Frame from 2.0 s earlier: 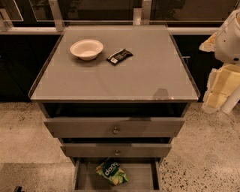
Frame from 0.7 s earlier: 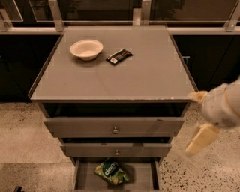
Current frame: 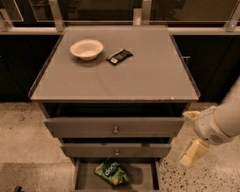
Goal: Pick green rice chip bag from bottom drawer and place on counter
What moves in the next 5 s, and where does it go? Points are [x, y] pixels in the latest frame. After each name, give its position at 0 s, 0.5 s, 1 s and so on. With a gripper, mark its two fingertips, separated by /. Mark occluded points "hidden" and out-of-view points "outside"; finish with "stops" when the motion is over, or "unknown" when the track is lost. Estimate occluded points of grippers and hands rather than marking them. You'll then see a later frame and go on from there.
robot gripper with yellow fingers: [183, 114]/[182, 164] [193, 130]/[184, 178] [192, 145]/[179, 189] [185, 154]/[172, 190] [173, 160]/[164, 190] [163, 164]/[157, 190] [158, 164]/[153, 190] [154, 162]/[149, 190] [149, 162]/[144, 190] [144, 166]/[137, 190] [144, 166]/[136, 190]

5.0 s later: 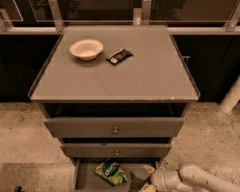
robot gripper with yellow fingers: [144, 166]/[136, 190] [139, 166]/[132, 190] [137, 166]/[129, 190] [134, 166]/[127, 190] [132, 165]/[125, 190] [129, 163]/[121, 190] [127, 162]/[117, 189] [126, 162]/[115, 189] [124, 162]/[114, 188] [120, 167]/[113, 185] [119, 169]/[114, 181]

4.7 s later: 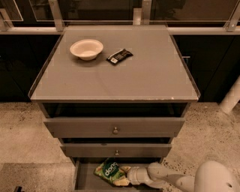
green rice chip bag: [111, 172] [111, 172] [112, 173] [114, 173] [117, 173] [122, 172] [124, 173] [124, 175] [130, 177] [141, 179] [148, 182]
robot gripper with yellow fingers: [120, 168]/[114, 183] [119, 170]/[114, 181] [121, 170]/[116, 180] [123, 171]/[118, 180] [127, 170]/[121, 181] [131, 168]/[126, 178] [133, 168]/[128, 179] [133, 170]/[128, 182] [141, 174]/[136, 186] [152, 178]/[148, 190] [159, 183]/[156, 190]

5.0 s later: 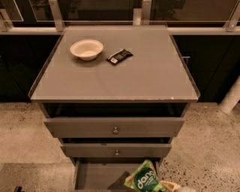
green rice chip bag: [148, 182] [148, 180] [149, 177] [151, 173] [155, 164] [159, 153] [163, 143] [165, 134] [166, 123] [159, 101] [150, 84]
robot gripper with yellow fingers: [159, 183]/[156, 190] [159, 180]/[156, 190] [160, 176]/[157, 190] [162, 173]/[159, 189] [166, 165]/[164, 182] [171, 156]/[169, 173] [176, 148]/[175, 166] [180, 139]/[178, 158] [182, 128]/[179, 145] [175, 106]/[170, 121] [166, 86]/[161, 101]

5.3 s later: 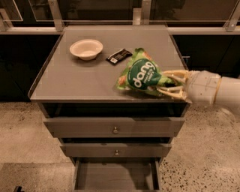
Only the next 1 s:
robot gripper with yellow fingers: [159, 73]/[155, 88] [158, 66]/[155, 81] [158, 67]/[154, 81]

